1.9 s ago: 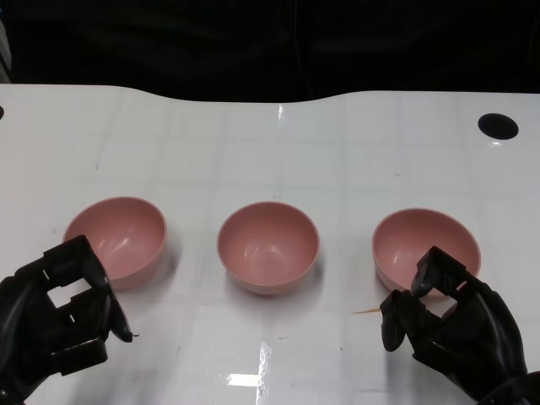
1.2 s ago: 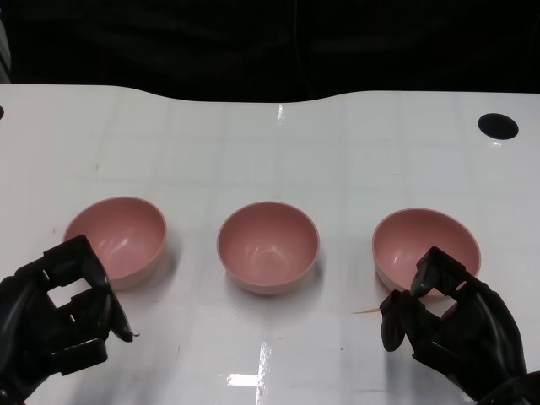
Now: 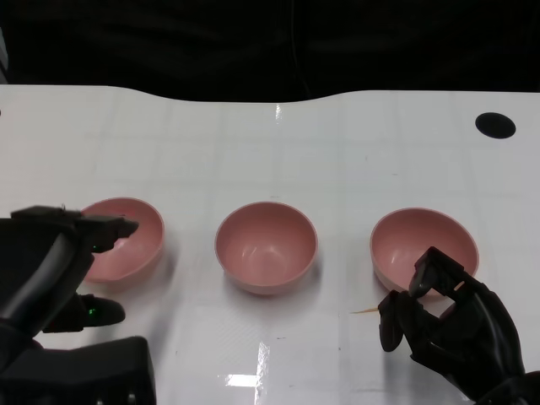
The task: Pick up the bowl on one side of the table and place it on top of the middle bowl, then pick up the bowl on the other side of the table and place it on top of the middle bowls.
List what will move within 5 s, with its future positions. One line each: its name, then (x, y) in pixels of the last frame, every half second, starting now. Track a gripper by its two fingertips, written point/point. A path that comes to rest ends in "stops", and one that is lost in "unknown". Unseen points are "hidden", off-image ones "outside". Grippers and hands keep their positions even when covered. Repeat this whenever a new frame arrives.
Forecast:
pink bowl: (116, 243) (116, 243) (116, 243) (103, 229) (116, 224) (164, 163) (227, 135) (270, 158) (274, 183) (271, 204) (267, 225)
left gripper: (121, 314)/(135, 226) (123, 305)/(138, 233) (123, 293)/(142, 236) (112, 273)/(128, 230) (125, 263)/(135, 219) (154, 214)/(170, 169) (203, 189)/(226, 146) (242, 208)/(270, 169) (245, 228)/(275, 191) (245, 245)/(277, 205) (245, 262)/(278, 219)
right gripper: (388, 348)/(413, 294) (384, 349)/(409, 295) (383, 348)/(408, 294) (383, 349)/(408, 295) (384, 350)/(408, 297) (384, 352)/(408, 298) (381, 352)/(404, 299) stops

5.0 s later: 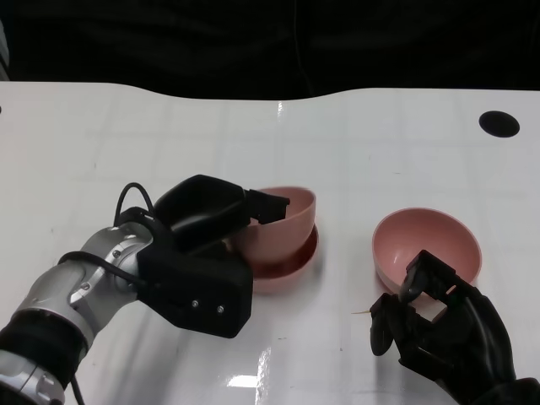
pink bowl: (267, 225) (258, 223) (261, 223) (265, 235) (265, 243) stops
left gripper: (245, 262)/(278, 219) (239, 268)/(271, 221) (240, 272)/(273, 225) (252, 280)/(287, 219) (259, 288)/(295, 212) (265, 291)/(298, 205) (242, 275)/(272, 199) (163, 242)/(187, 227) (136, 364)/(104, 312) (130, 386)/(108, 334) (131, 384)/(110, 325)
right gripper: (378, 353)/(402, 300) (378, 353)/(402, 300) (378, 353)/(402, 300) (379, 354)/(403, 302) (380, 355)/(404, 303) (381, 355)/(406, 302) (383, 354)/(406, 301) (384, 353)/(408, 300) (387, 348)/(408, 301) (395, 326)/(398, 295) (388, 310)/(365, 236)

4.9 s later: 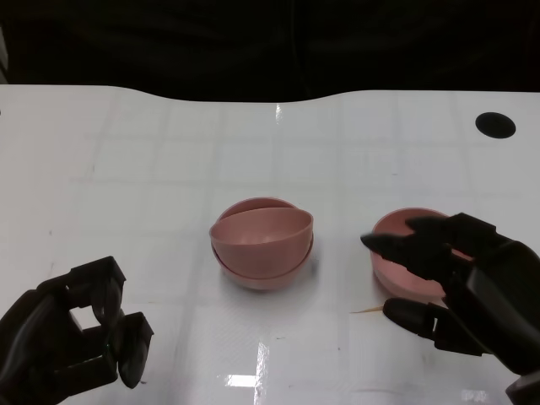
pink bowl: (426, 254) (426, 254) (426, 254) (425, 254) (424, 254) (423, 254) (411, 242) (399, 229) (386, 217) (350, 196) (314, 175)
left gripper: (132, 385)/(111, 326) (130, 380)/(110, 321) (131, 374)/(112, 323) (131, 373)/(112, 320) (131, 373)/(113, 318) (131, 372)/(113, 315) (132, 371)/(114, 314) (134, 370)/(116, 314) (135, 370)/(117, 313) (137, 369)/(120, 313) (140, 368)/(123, 314)
right gripper: (386, 308)/(364, 240) (393, 317)/(373, 223) (402, 316)/(386, 237) (400, 318)/(384, 242) (397, 321)/(381, 247) (395, 323)/(378, 251) (389, 307)/(377, 248) (383, 290)/(376, 245) (377, 273)/(375, 242) (352, 256)/(344, 223) (326, 238)/(314, 204)

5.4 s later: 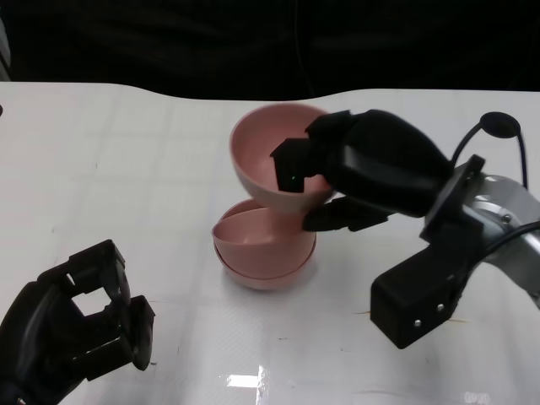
pink bowl: (265, 243) (265, 243) (265, 243) (264, 241) (263, 240) (263, 237) (266, 233) stops
pink bowl: (285, 158) (273, 178) (264, 195) (265, 198) (266, 201) (267, 214) (270, 225) (269, 225) stops
right gripper: (305, 224)/(290, 189) (294, 240)/(278, 206) (285, 253)/(268, 220) (285, 254)/(268, 222) (284, 255)/(268, 223) (286, 269)/(267, 239) (288, 279)/(268, 250) (290, 282)/(258, 251) (289, 287)/(240, 227) (300, 284)/(242, 201) (342, 258)/(313, 160)

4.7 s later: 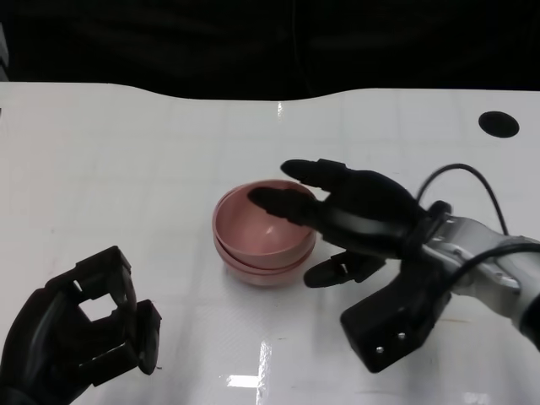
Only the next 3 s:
left gripper: (148, 371)/(132, 318) (143, 371)/(127, 318) (140, 371)/(124, 317) (137, 370)/(121, 316) (135, 369)/(119, 315) stops
right gripper: (307, 279)/(250, 195) (364, 244)/(355, 137) (385, 286)/(381, 195) (406, 327)/(408, 254) (417, 330)/(424, 258) (428, 333)/(440, 263) (437, 336)/(453, 267)

